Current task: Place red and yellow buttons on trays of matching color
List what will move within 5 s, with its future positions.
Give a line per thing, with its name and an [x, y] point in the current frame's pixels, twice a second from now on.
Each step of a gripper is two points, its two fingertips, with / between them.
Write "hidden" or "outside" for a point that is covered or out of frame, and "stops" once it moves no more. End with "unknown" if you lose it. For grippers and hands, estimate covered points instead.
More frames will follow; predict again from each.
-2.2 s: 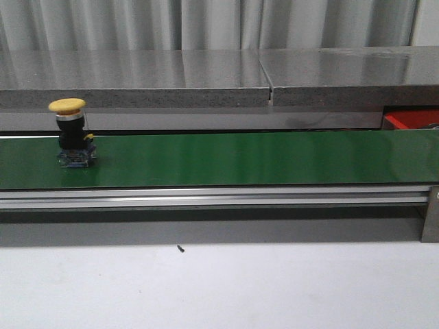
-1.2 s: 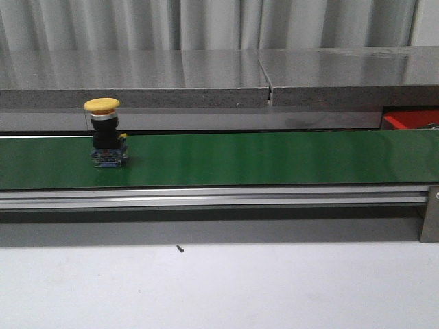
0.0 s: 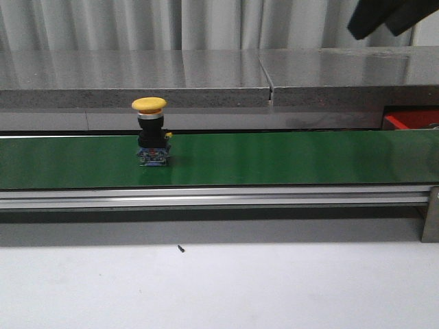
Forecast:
yellow push button: [152, 132] [167, 131] [179, 131] [187, 127] [200, 103] [293, 74] [432, 70] hidden hidden hidden hidden
robot's right gripper: [366, 27]/[397, 28] [263, 83]/[290, 80] [190, 116]/[212, 111] [175, 117]/[194, 112] [177, 84]/[198, 81] [282, 46]/[304, 46] outside outside stops

